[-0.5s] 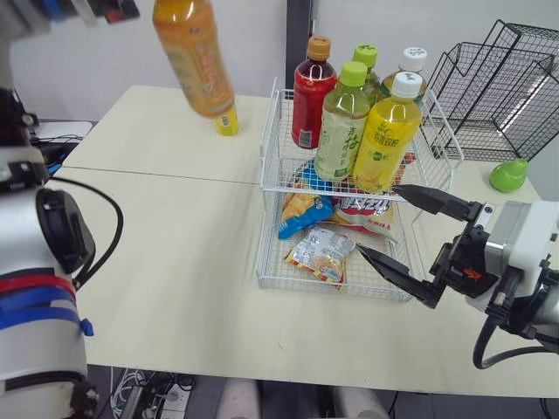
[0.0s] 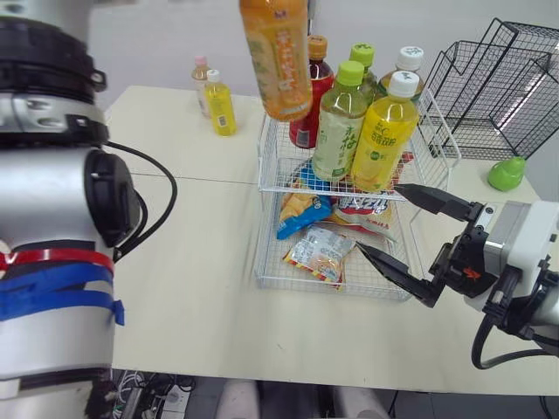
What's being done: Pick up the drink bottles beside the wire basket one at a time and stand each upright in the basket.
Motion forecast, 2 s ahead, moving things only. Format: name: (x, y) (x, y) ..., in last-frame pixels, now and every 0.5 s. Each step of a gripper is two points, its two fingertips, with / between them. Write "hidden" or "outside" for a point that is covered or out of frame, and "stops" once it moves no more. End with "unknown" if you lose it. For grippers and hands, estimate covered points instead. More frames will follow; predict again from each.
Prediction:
orange drink bottle with white cap: (279, 47) (296, 103) (298, 115) stops
left gripper: outside (334, 65)/(324, 53) (301, 65)/(284, 48) (259, 64)/(235, 41) (218, 63)/(185, 35)
right gripper: (394, 187)/(356, 244) (398, 175)/(357, 230) (433, 170)/(411, 228) (476, 166)/(478, 228) (520, 162)/(545, 229)

